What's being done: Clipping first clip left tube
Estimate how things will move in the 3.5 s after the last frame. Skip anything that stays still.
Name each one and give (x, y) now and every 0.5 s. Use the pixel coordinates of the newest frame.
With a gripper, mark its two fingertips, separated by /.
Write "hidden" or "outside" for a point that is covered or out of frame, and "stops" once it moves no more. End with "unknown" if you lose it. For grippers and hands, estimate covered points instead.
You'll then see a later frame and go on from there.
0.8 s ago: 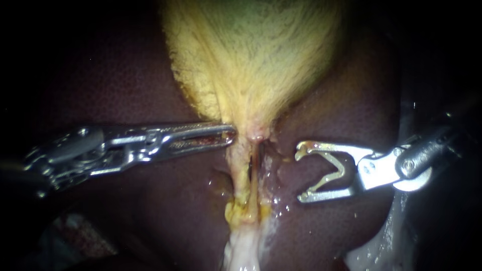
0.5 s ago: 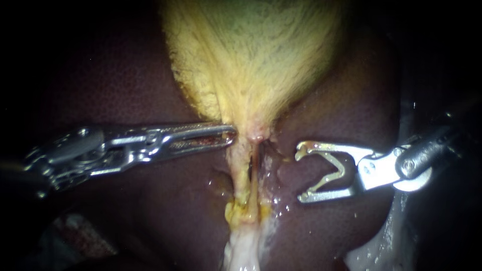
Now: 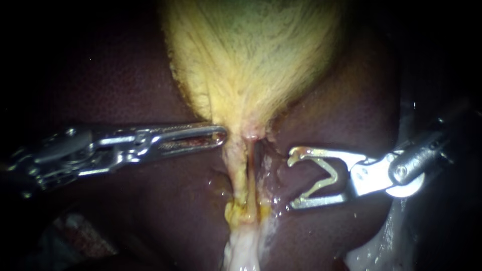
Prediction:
pale plastic surgical clip: (314, 175) (287, 181) (260, 186) (244, 187) (250, 182) (241, 193) (231, 205) (226, 208)
left gripper: (227, 134)/(224, 138) (215, 134)/(212, 137) (202, 133)/(199, 137) (194, 133)/(191, 137) (192, 129)/(190, 133) (200, 122)/(197, 127) (207, 120)/(203, 125) (210, 120)/(207, 125)
right gripper: (289, 152)/(290, 205) (264, 158)/(265, 209) (239, 164)/(240, 213) (222, 165)/(224, 215) (230, 162)/(230, 208) (225, 173)/(222, 217) (214, 186)/(213, 229) (207, 201)/(206, 219)

